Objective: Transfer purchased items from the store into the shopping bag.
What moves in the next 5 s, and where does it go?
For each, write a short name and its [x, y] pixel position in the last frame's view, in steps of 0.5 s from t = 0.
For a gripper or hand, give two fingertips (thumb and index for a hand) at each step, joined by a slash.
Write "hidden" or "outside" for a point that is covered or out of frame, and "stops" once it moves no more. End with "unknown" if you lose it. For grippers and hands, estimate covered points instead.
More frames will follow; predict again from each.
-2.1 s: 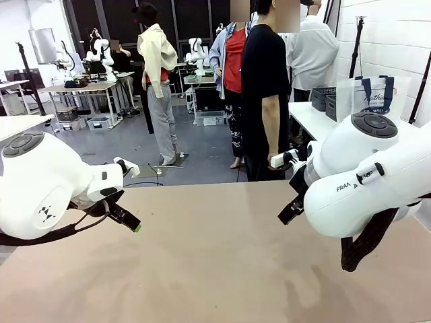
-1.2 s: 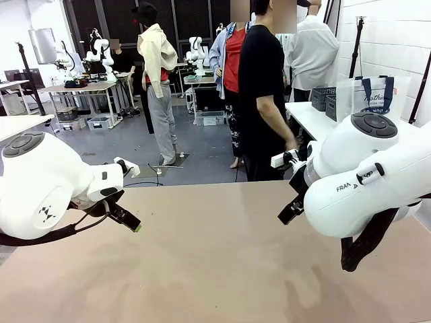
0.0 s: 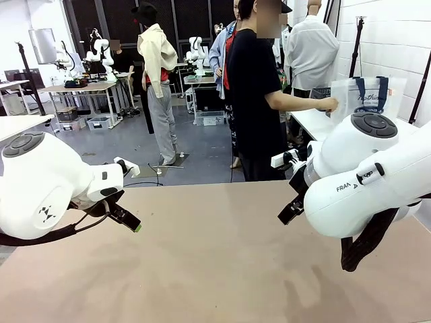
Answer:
translucent tote bag with navy handles: [367, 106] [339, 106] [320, 111] [306, 122] [265, 147] [239, 169] [220, 192] [216, 201] stops
hand on the left: [336, 100]/[336, 106] [308, 100]/[312, 111] [288, 102]/[293, 113] [271, 112]/[275, 125] [246, 128]/[245, 139] [228, 148]/[225, 162] [208, 168]/[205, 183] [200, 171]/[197, 188] [205, 158]/[204, 172] outside outside
hand on the right: outside [298, 114]/[301, 123] outside outside outside [262, 172]/[267, 190] [244, 181]/[251, 209] [241, 186]/[250, 216] [266, 162]/[275, 176] [277, 164]/[283, 172] [282, 174]/[286, 180]
robot's left gripper: [138, 230]/[116, 217] [138, 230]/[116, 217] [138, 230]/[116, 217] [138, 230]/[116, 217] [138, 230]/[116, 217] [147, 238]/[127, 226] [145, 215]/[128, 208] [154, 169]/[136, 164] [159, 165]/[142, 161] [179, 152]/[155, 156] [201, 146]/[176, 154]
robot's right gripper: [306, 205]/[281, 223] [306, 205]/[281, 223] [306, 205]/[281, 223] [306, 205]/[281, 223] [306, 205]/[281, 223] [302, 207]/[277, 226] [288, 204]/[264, 221] [275, 157]/[248, 168] [268, 150]/[241, 160] [257, 136]/[223, 139] [244, 137]/[210, 139]

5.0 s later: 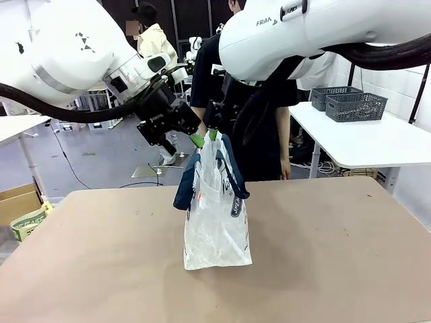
dark gray plastic basket: [356, 107] [356, 107] [356, 107] [356, 107] [356, 107] [356, 107] [357, 106] [354, 90] [362, 86] [365, 110] [349, 146]
hand on the left: outside outside outside outside [308, 170]/[298, 176] [307, 171]/[296, 176] [303, 173]/[291, 176] [302, 172]/[289, 176] [288, 174]/[275, 178] outside outside
hand on the right: [282, 174]/[286, 180] [282, 169]/[287, 176] outside outside [328, 96]/[327, 113] [332, 98]/[331, 114] [332, 100]/[333, 114] [328, 94]/[334, 103] outside [323, 102]/[323, 113] [321, 117]/[325, 130]
robot's left gripper: [201, 146]/[176, 154] [209, 153]/[183, 159] [214, 157]/[188, 165] [211, 162]/[184, 170] [207, 163]/[186, 169] [197, 166]/[189, 169] [175, 168]/[174, 168] [162, 170]/[160, 171] stops
robot's right gripper: [244, 137]/[210, 139] [246, 143]/[213, 143] [244, 149]/[210, 148] [242, 153]/[209, 151] [232, 162]/[210, 160] [230, 166]/[226, 165] [250, 165]/[250, 165] [263, 162]/[263, 162] stops

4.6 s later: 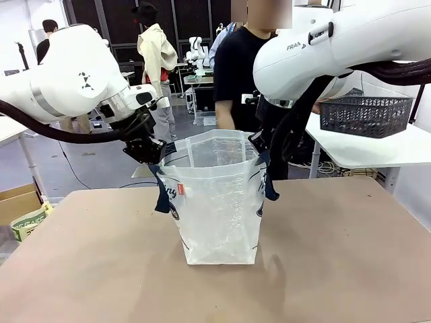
dark gray plastic basket: [365, 116] [345, 153] [342, 181] [339, 209] stops
brown spiral notebook: hidden [340, 160] [333, 184] [327, 208] [329, 209] [332, 210] [342, 206] [354, 198] [357, 194] [361, 164] [291, 120]
slim orange and purple packet: hidden hidden hidden hidden hidden hidden [338, 213] [343, 210] [339, 195] [317, 153] [248, 113]
stubby red screwdriver: hidden hidden hidden [310, 213] hidden hidden hidden hidden [315, 200] stops
hand on the left: outside outside outside [279, 134]/[283, 142] [301, 166]/[298, 174] [323, 199]/[313, 206] [335, 217]/[324, 225] [338, 208]/[333, 217] [335, 191]/[331, 201] [313, 150]/[309, 162] [245, 112]/[243, 122]
hand on the right: [323, 102]/[323, 113] [321, 120]/[326, 135] [319, 141]/[327, 155] [317, 161]/[327, 175] [325, 181]/[338, 191] [334, 201]/[348, 208] [342, 197]/[359, 208] [350, 180]/[370, 192] [355, 177]/[375, 182] [364, 149]/[388, 146] outside

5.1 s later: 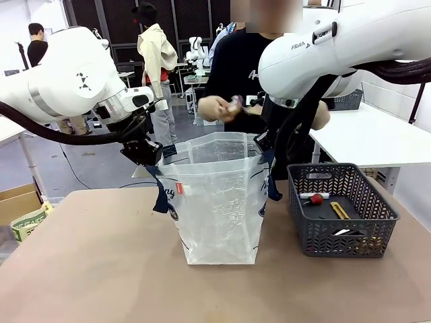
brown spiral notebook: [273, 111] [211, 117] [207, 151] [217, 221] [217, 227] stops
slim orange and purple packet: [232, 106] [203, 94] [204, 96] [204, 88] [207, 109] [210, 173] [214, 237] [213, 250] stops
white marker with blue tip: [314, 196] [314, 196] [314, 196] [314, 196] [314, 196] [314, 196] [314, 196] [314, 196] hidden [327, 203] [343, 204]
hand on the left: [230, 106]/[228, 114] [197, 94]/[195, 103] [200, 94]/[205, 104] [202, 85]/[205, 95] [194, 96]/[205, 103] [211, 95]/[211, 106] [229, 94]/[216, 109] [293, 141]/[284, 151] [322, 190]/[317, 198] [324, 200]/[320, 208] [338, 217]/[330, 225]
hand on the right: outside [230, 114]/[240, 133] [228, 145]/[246, 153] [216, 113]/[221, 146] [256, 124]/[257, 133] [281, 130]/[279, 139] [305, 135]/[300, 145] [319, 178]/[324, 190] [326, 197]/[333, 204] [330, 201]/[337, 208] [341, 209]/[354, 214]

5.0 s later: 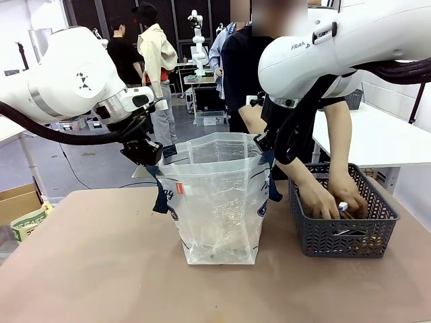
white marker with blue tip: [343, 204] [349, 212] [359, 207] [361, 186] [363, 166] [344, 138] [275, 128] [235, 133] [232, 233] [223, 258] [221, 258]
stubby red screwdriver: hidden [342, 211] hidden hidden hidden [326, 145] [263, 133] [225, 138] [236, 227] [240, 249] [240, 249]
yellow and black utility knife: [346, 216] hidden [350, 215] [350, 195] [350, 175] [333, 146] [264, 129] [224, 133] [220, 224] [222, 247] [222, 247]
black stapler: [344, 232] [340, 231] [337, 228] [332, 209] [327, 190] [296, 151] [242, 125] [208, 122] [207, 217] [207, 240] [207, 241]
hand on the left: [338, 217]/[330, 225] [335, 219]/[329, 228] [343, 215]/[335, 227] [338, 202]/[333, 217] [334, 188]/[331, 207] [301, 151]/[303, 171] [240, 123]/[240, 146] [203, 117]/[200, 142] [213, 122]/[204, 149] [247, 116]/[246, 127] [313, 158]/[309, 169]
hand on the right: [341, 209]/[354, 214] [340, 212]/[357, 217] [342, 208]/[356, 217] [343, 189]/[357, 197] [344, 170]/[357, 177] [329, 140]/[340, 149] [264, 122]/[272, 138] [226, 121]/[232, 141] [213, 99]/[220, 128] [293, 138]/[304, 146] [323, 162]/[332, 168]

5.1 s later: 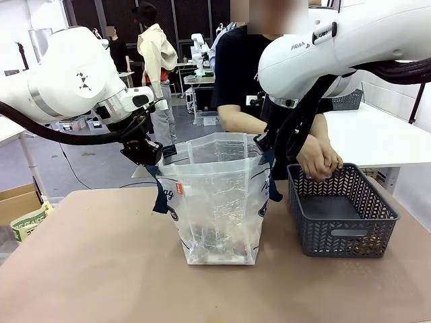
yellow tape measure: [368, 244] [368, 244] [368, 244] [365, 243] [337, 207] hidden hidden [221, 122] [221, 205] [222, 236] [222, 250]
slim yellow and pink cutter: hidden hidden hidden [340, 236] [351, 239] [308, 194] [250, 137] [210, 129] [204, 214] [206, 243] [209, 252]
hand on the left: [328, 169]/[322, 180] [325, 200]/[317, 211] [325, 215]/[319, 225] [333, 224]/[326, 234] [337, 229]/[330, 238] [293, 187]/[287, 196] [237, 134]/[232, 141] [206, 115]/[205, 126] [214, 122]/[202, 141] [218, 136]/[207, 152] [220, 149]/[213, 159]
hand on the right: [326, 166]/[333, 172] [317, 161]/[328, 175] [342, 208]/[357, 218] [349, 229]/[364, 236] [330, 200]/[338, 210] outside outside [226, 115]/[223, 133] [223, 97]/[215, 115] [260, 128]/[258, 141] [307, 173]/[313, 178]

